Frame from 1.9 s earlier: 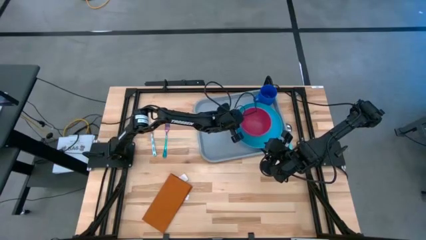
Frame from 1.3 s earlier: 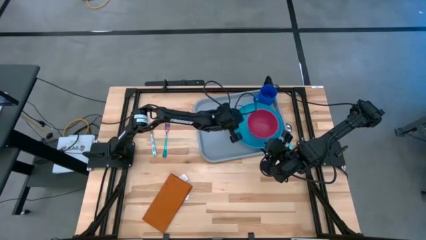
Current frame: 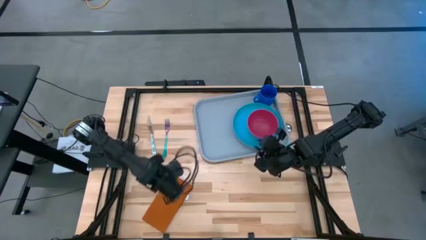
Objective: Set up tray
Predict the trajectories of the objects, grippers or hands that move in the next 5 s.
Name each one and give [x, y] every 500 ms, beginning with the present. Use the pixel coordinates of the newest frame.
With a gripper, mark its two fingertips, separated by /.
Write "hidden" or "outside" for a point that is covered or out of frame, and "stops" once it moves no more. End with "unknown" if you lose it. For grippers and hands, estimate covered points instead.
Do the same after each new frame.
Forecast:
orange napkin: [168, 203] [168, 203] [168, 203] [168, 203] [168, 203] [168, 204] [168, 205] [172, 206] [200, 167] [204, 150] [209, 137]
robot's left gripper: [169, 178]/[171, 183] [158, 175]/[161, 179] [166, 166]/[168, 169] [167, 170]/[169, 173] [170, 171]/[171, 174] [172, 175]/[173, 178] [175, 179]/[176, 182] [182, 182]/[182, 182] [199, 150]/[199, 150] [207, 129]/[207, 129] [213, 115]/[213, 115]
robot's right gripper: [255, 146]/[258, 141] [249, 139]/[252, 134] [250, 129]/[254, 124] stops

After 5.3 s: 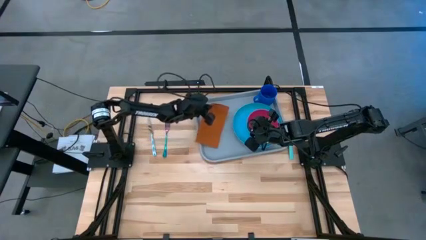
orange napkin: [212, 125] [213, 126] [213, 126] [213, 126] [215, 129] [221, 130] stops
robot's left gripper: [211, 105]/[211, 105] [204, 104]/[206, 107] [210, 127]/[211, 128] [208, 133]/[208, 133] [214, 139]/[214, 139] [221, 143]/[221, 143] [224, 140]/[224, 140] [225, 123]/[225, 123] [219, 116]/[219, 116] [214, 117]/[214, 117] [210, 119]/[210, 119]

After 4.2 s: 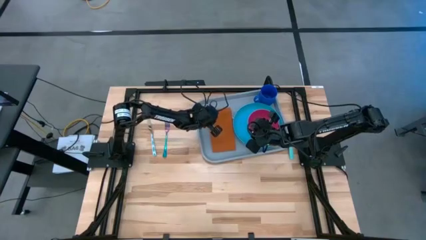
grey tray: [242, 125] [242, 125] [242, 125] [240, 126] [234, 132] [223, 139] [217, 142] stops
teal plate: [258, 125] [258, 125] [258, 125] [257, 126] [251, 132] [240, 138] [235, 143] stops
pink bowl: [263, 123] [263, 123] [263, 123] [262, 124] [257, 130] [246, 138] [243, 146] [244, 148] [242, 146] stops
blue mug: [267, 95] [267, 95] [267, 95] [266, 96] [261, 100] [250, 107] [244, 109] stops
orange napkin: [222, 130] [222, 130] [222, 130] [221, 131] [215, 136] [203, 142] [196, 144] stops
robot's left gripper: [215, 118]/[215, 118] [211, 119]/[211, 119] [211, 120]/[211, 120] [211, 145]/[211, 145] [202, 160]/[202, 160] [184, 166]/[184, 166] [179, 151]/[179, 151] [178, 144]/[178, 144] stops
robot's right gripper: [248, 129]/[252, 124] [248, 129]/[252, 124] [248, 129]/[252, 124] [249, 130]/[252, 125] [249, 130]/[252, 125] [247, 138]/[250, 134] [249, 164]/[253, 160] [249, 157]/[252, 153] [258, 166]/[262, 162] [252, 157]/[255, 153] [259, 166]/[263, 162]

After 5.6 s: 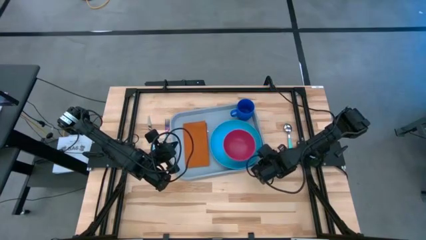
grey tray: [216, 142] [216, 142] [216, 142] [215, 145] [215, 154] [214, 162] stops
teal plate: [236, 145] [236, 145] [236, 145] [235, 149] [234, 158] [233, 168] stops
pink bowl: [240, 145] [240, 145] [240, 145] [239, 148] [236, 157] [234, 165] [233, 167] stops
blue mug: [244, 109] [244, 109] [244, 109] [244, 113] [244, 122] [244, 131] stops
orange napkin: [196, 144] [196, 144] [196, 144] [196, 147] [194, 156] [192, 165] stops
robot's right gripper: [261, 161]/[265, 158] [261, 160]/[265, 158] [263, 157]/[268, 155] [265, 162]/[270, 160] [265, 177]/[270, 176] [260, 187]/[265, 186] [258, 187]/[263, 186] [272, 175]/[278, 174] [285, 152]/[291, 150] [287, 137]/[292, 136] [284, 135]/[290, 134]

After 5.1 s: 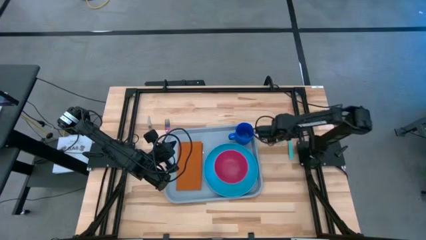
teal-handled spoon: [290, 141] [290, 141] [290, 139] [287, 137] [286, 137] [281, 137] [271, 125] [243, 126] [215, 132] [196, 147] [186, 156]
robot's left gripper: [176, 141]/[176, 141] [176, 141]/[176, 141] [175, 142]/[175, 142] [175, 144]/[175, 144] [176, 145]/[176, 145] [176, 145]/[176, 145] [176, 145]/[176, 145] [175, 142]/[175, 142] [170, 136]/[170, 136] [163, 137]/[163, 137] [162, 142]/[162, 142]
robot's right gripper: [286, 135]/[291, 134] [283, 134]/[290, 133] [282, 131]/[289, 129] [282, 130]/[287, 130] [281, 129]/[281, 129] [276, 131]/[276, 131] [267, 116]/[267, 116] [251, 110]/[251, 110] [208, 121]/[208, 121] [185, 143]/[185, 143] [180, 145]/[181, 145]

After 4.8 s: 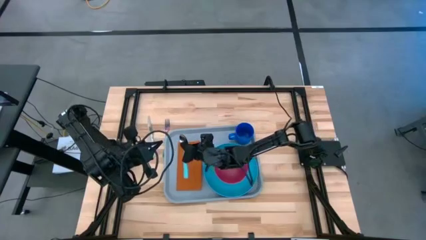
robot's left gripper: [162, 141]/[162, 141] [162, 142]/[162, 142] [162, 142]/[162, 142] [162, 142]/[162, 142] [163, 142]/[163, 142] [162, 144]/[162, 144] [160, 149]/[160, 149] [155, 147]/[155, 147] [147, 132]/[147, 132] [142, 115]/[143, 116] [140, 126]/[142, 127]
robot's right gripper: [182, 144]/[182, 144] [181, 147]/[181, 147] [183, 149]/[183, 149] [188, 146]/[189, 146] [186, 149]/[187, 149] [185, 148]/[187, 148] [183, 135]/[184, 134] [217, 137]/[218, 133] [246, 134]/[248, 127] [263, 118]/[268, 109] [259, 115]/[265, 108]

